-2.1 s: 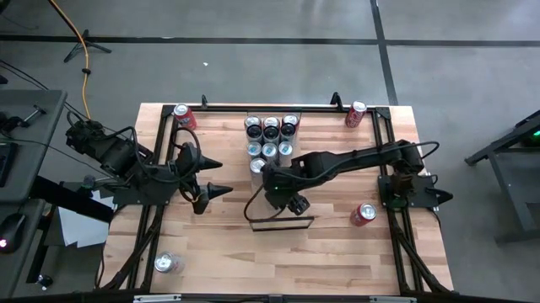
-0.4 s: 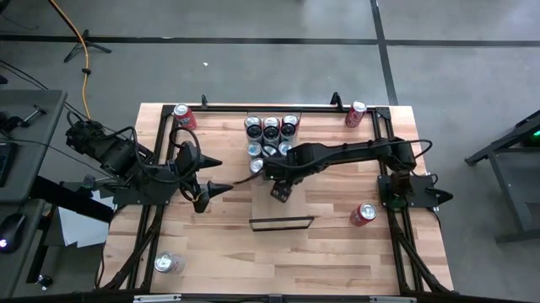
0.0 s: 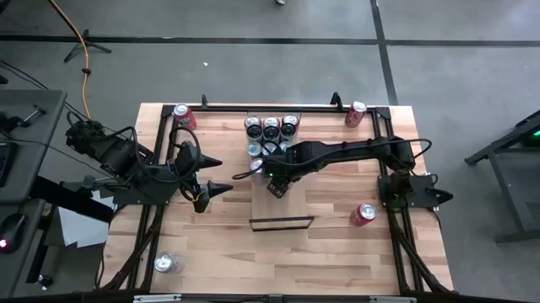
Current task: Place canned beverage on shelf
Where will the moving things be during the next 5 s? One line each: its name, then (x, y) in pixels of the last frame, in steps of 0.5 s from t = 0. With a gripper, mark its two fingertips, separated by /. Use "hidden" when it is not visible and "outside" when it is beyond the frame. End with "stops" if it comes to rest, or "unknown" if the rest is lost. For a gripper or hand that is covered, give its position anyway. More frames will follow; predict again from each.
robot's left gripper: (222, 164)/(230, 183) (222, 164)/(230, 183) (222, 164)/(230, 183) (222, 164)/(230, 183) (222, 164)/(230, 184) (222, 164)/(230, 184) (222, 156)/(232, 175) (243, 161)/(248, 174) (230, 164)/(230, 164) (229, 172)/(229, 172) (229, 171)/(229, 171)
robot's right gripper: (280, 181)/(291, 169) (284, 177)/(295, 164) (280, 181)/(289, 166) (281, 180)/(289, 165) (279, 181)/(291, 163) (293, 178)/(301, 155) (328, 190)/(337, 169) (326, 197)/(335, 185) (302, 178)/(302, 178) (293, 179)/(293, 179) (287, 180)/(287, 180)

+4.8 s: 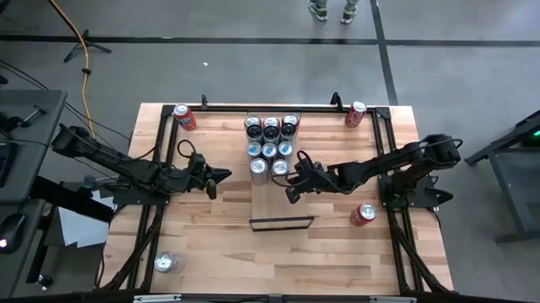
robot's left gripper: (230, 173)/(230, 173) (228, 169)/(228, 169) (241, 177)/(241, 177) (250, 174)/(250, 174) (248, 185)/(248, 185) (230, 194)/(229, 196) (216, 186)/(210, 206) (201, 210)/(196, 233) (153, 256)/(168, 275) (156, 254)/(172, 272) (157, 250)/(170, 269)
robot's right gripper: (287, 180)/(287, 180) (286, 181)/(286, 181) (286, 182)/(286, 182) (286, 181)/(286, 181) (291, 185)/(291, 185) (303, 175)/(303, 175) stops

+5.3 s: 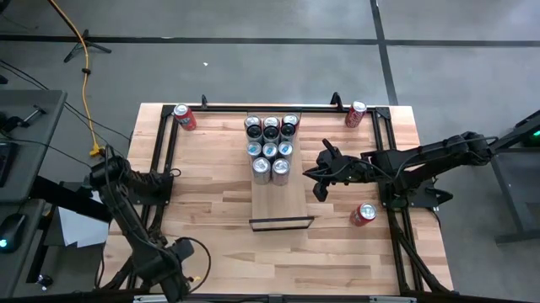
silver beverage can: hidden hidden hidden (196, 233) (222, 200) (248, 187) (271, 177) (279, 175) (275, 174) (272, 178) (270, 182)
robot's left gripper: (160, 251)/(170, 272) (159, 254)/(166, 274) (163, 256)/(166, 271) (180, 234)/(185, 248) (212, 175)/(216, 187) (243, 165)/(247, 178) (258, 173)/(260, 186) (265, 165)/(265, 180) (265, 166)/(260, 179) (272, 173)/(265, 183) (272, 178)/(265, 188)
robot's right gripper: (304, 173)/(304, 173) (304, 173)/(304, 173) (304, 173)/(304, 173) (305, 174)/(305, 174) (295, 168)/(295, 168) (290, 168)/(292, 158) (293, 183)/(294, 159) (282, 194)/(281, 169) (279, 195)/(279, 173) (279, 192)/(278, 168) (280, 190)/(277, 166)

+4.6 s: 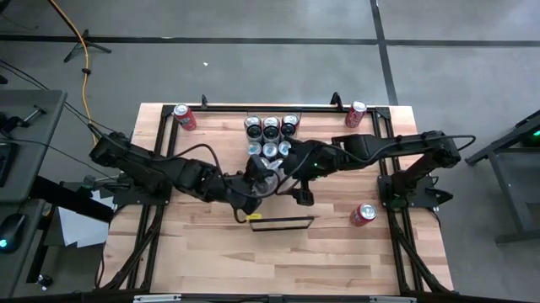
silver beverage can: (272, 178) (270, 183) (271, 184) (270, 184) (270, 184) (271, 186) (271, 186) (273, 186) (295, 187) (311, 190) (296, 182)
robot's left gripper: (273, 173)/(266, 183) (272, 180)/(265, 190) (278, 180)/(271, 189) (279, 178)/(272, 187) (279, 175)/(272, 186) (277, 174)/(271, 187) (278, 176)/(271, 188) (271, 170)/(262, 190) (237, 155)/(238, 182) (234, 161)/(241, 187) (243, 163)/(252, 188)
robot's right gripper: (279, 192)/(278, 168) (280, 190)/(276, 166) (281, 195)/(274, 171) (280, 195)/(274, 174) (280, 196)/(275, 175) (280, 195)/(276, 175) (281, 196)/(276, 176) (281, 196)/(276, 176) (304, 195)/(299, 176) (329, 204)/(326, 187) (294, 190)/(296, 176)

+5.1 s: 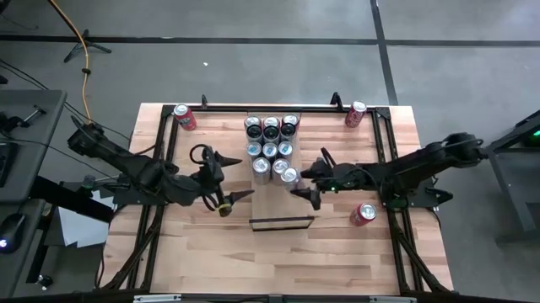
silver beverage can: (292, 180) (285, 186) (283, 186) (284, 189) (287, 194) stops
robot's left gripper: (242, 162)/(251, 187) (238, 155)/(247, 181) (238, 155)/(247, 180) (238, 155)/(247, 180) (238, 155)/(247, 180) (239, 157)/(247, 183) (239, 153)/(248, 178) (246, 170)/(253, 190) (237, 151)/(243, 173) (226, 141)/(230, 161) (227, 143)/(232, 162)
robot's right gripper: (291, 191)/(294, 177) (284, 198)/(286, 184) (283, 198)/(286, 185) (284, 201)/(286, 187) (288, 208)/(289, 189) (304, 207)/(306, 188) (323, 187)/(323, 175) (321, 168)/(316, 158) (294, 188)/(295, 168) (269, 195)/(269, 194) (273, 198)/(273, 198)

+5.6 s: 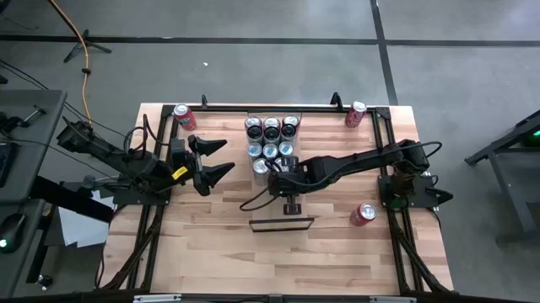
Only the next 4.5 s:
silver beverage can: (287, 194) (292, 190) (295, 187) (296, 185) (296, 180) (297, 177) (297, 176) (298, 175) stops
robot's right gripper: (280, 188)/(280, 188) (282, 180)/(282, 180) (288, 200)/(288, 200) (291, 195)/(291, 195) (290, 181)/(290, 181) (284, 178)/(284, 178) (310, 191)/(310, 191) (302, 187)/(302, 187) (300, 180)/(300, 180) (318, 183)/(318, 183)

